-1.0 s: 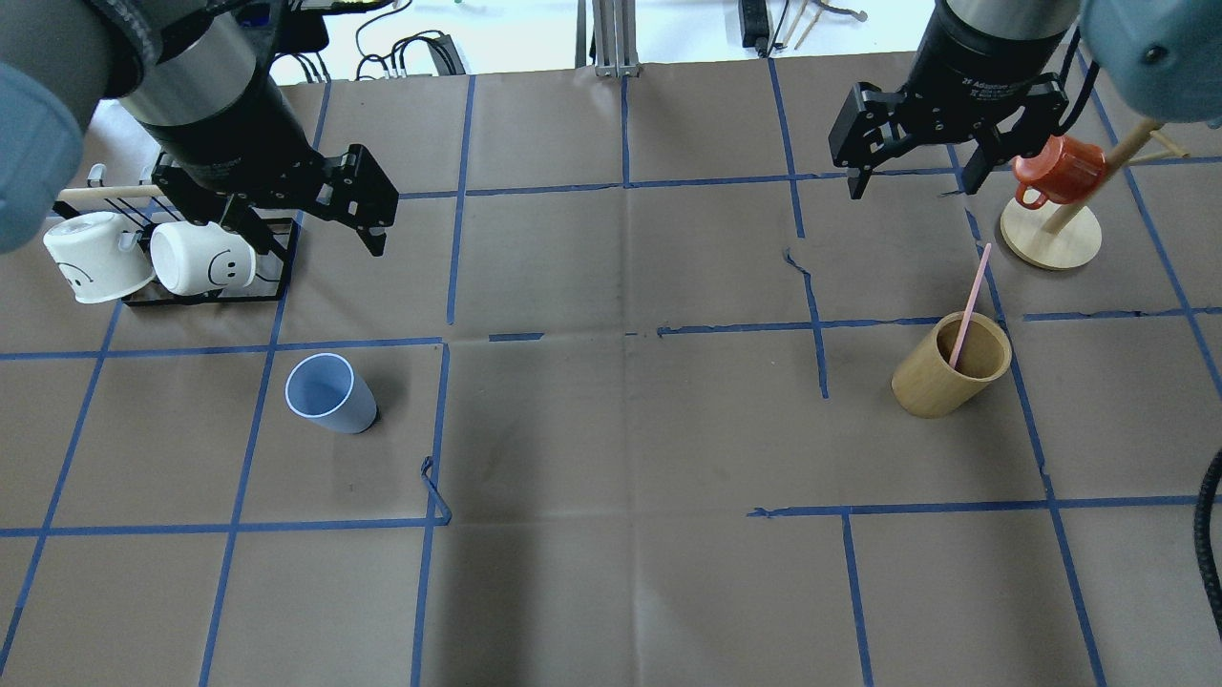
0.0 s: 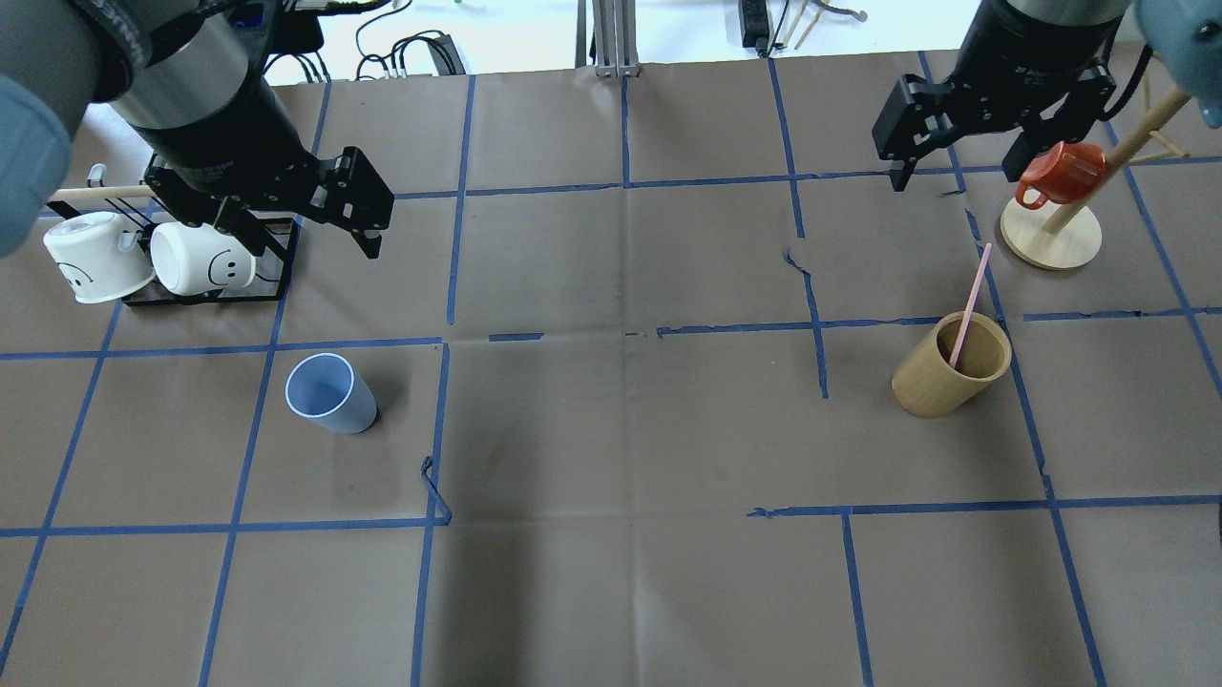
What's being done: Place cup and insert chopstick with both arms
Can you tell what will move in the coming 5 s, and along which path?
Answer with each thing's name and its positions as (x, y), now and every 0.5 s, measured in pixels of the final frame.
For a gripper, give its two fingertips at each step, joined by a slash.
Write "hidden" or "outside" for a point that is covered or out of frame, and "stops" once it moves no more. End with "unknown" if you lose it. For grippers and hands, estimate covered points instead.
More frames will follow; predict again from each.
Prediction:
light blue cup: (330, 393) (330, 393) (330, 393) (330, 393) (330, 395) (335, 389) (495, 338) (586, 316) (608, 313) stops
pink chopstick: (966, 319) (966, 319) (966, 319) (966, 319) (963, 324) (970, 314) (1009, 247) (1013, 229) (1005, 230) (1002, 231) (935, 214)
robot's left gripper: (275, 243)/(378, 245) (268, 289)/(361, 291) (297, 342)/(372, 344) (326, 378)/(391, 381) (348, 377)/(373, 378) (374, 358)/(377, 358) (520, 312)/(523, 312) (613, 298)/(616, 297) (627, 299)/(631, 298) (616, 291)/(654, 284) (511, 261)/(593, 254)
robot's right gripper: (901, 183)/(1005, 176) (964, 212)/(1055, 203) (936, 262)/(1019, 252) (941, 272)/(1002, 264) (968, 262)/(978, 261) (997, 205)/(1003, 204) (1032, 138)/(1039, 138) (1029, 124)/(1035, 124) (1019, 129)/(1026, 129) (1017, 128)/(1023, 127) (955, 116)/(962, 116)

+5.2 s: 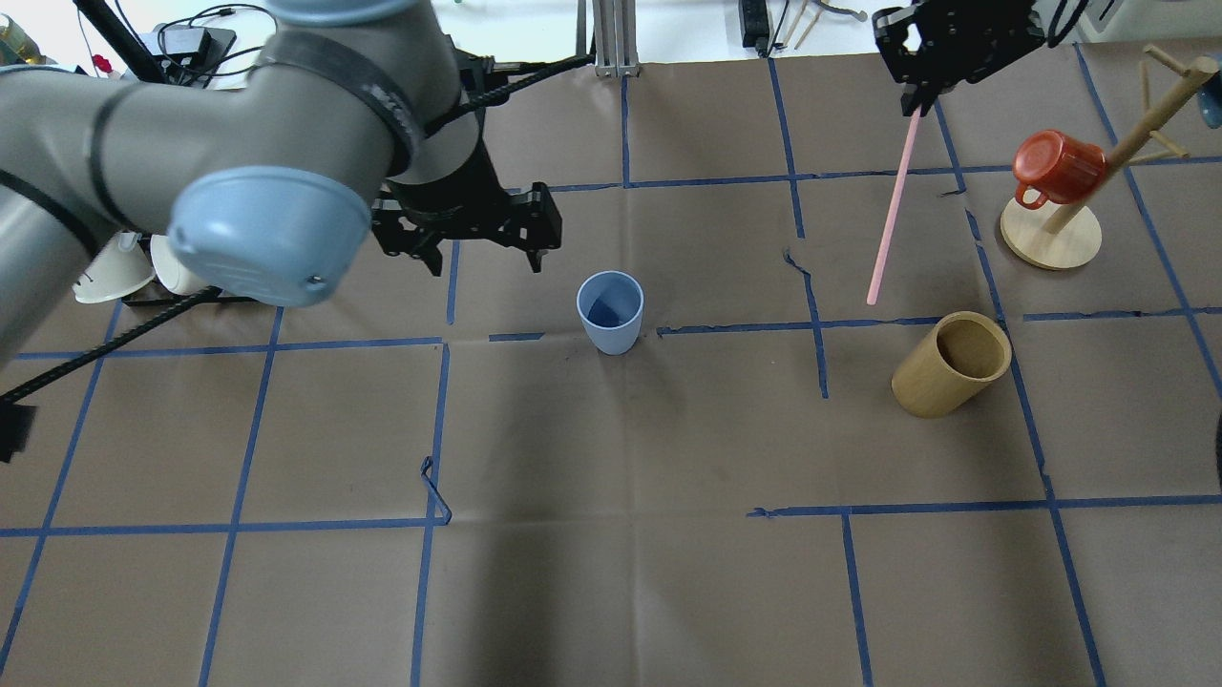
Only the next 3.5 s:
pink chopstick: (895, 204) (739, 156) (652, 165) (620, 224) (609, 259) stops
robot's left gripper: (444, 261)/(534, 258) (327, 271)/(426, 273) (291, 277)/(392, 277) stops
robot's right gripper: (908, 106)/(915, 106) (757, 66)/(763, 66) (640, 94)/(645, 94) (626, 144)/(631, 145) (604, 157)/(638, 160) (640, 109)/(724, 116) (813, 133)/(914, 138) (854, 179)/(956, 187)

